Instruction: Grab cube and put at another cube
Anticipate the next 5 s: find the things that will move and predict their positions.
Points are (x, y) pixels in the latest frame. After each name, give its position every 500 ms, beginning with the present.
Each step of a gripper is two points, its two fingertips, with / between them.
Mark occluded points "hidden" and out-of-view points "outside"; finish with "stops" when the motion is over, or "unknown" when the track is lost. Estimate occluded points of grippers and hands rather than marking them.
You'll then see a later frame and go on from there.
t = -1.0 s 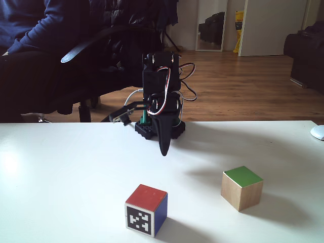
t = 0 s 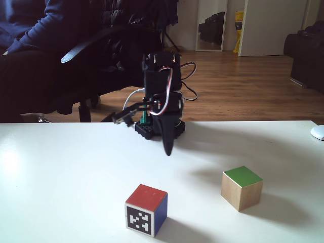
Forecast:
wooden cube with green top: (242, 187) (242, 187) (242, 187) (242, 187) (242, 187) (242, 187) (241, 187) (241, 183) (229, 177) (199, 173) (169, 169)
gripper: (171, 154)/(171, 154) (197, 150)/(201, 149) (205, 152)/(213, 157) (219, 145)/(233, 155) (232, 149)/(253, 164) (234, 163)/(259, 185) (231, 176)/(254, 203) (229, 180)/(243, 197) (231, 167)/(243, 180) (166, 169)/(166, 181) (148, 170)/(145, 184)

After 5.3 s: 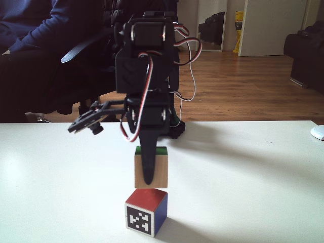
wooden cube with green top: (151, 166) (151, 172) (149, 176) (147, 178) stops
gripper: (151, 169)/(148, 183) (151, 173)/(148, 188) (147, 178)/(143, 195) (147, 180)/(142, 202) (149, 171)/(142, 202) (177, 126)/(178, 143) (200, 143)/(202, 143) (188, 160)/(188, 160) (175, 155)/(175, 155) (171, 155)/(171, 155) (168, 155)/(168, 155)

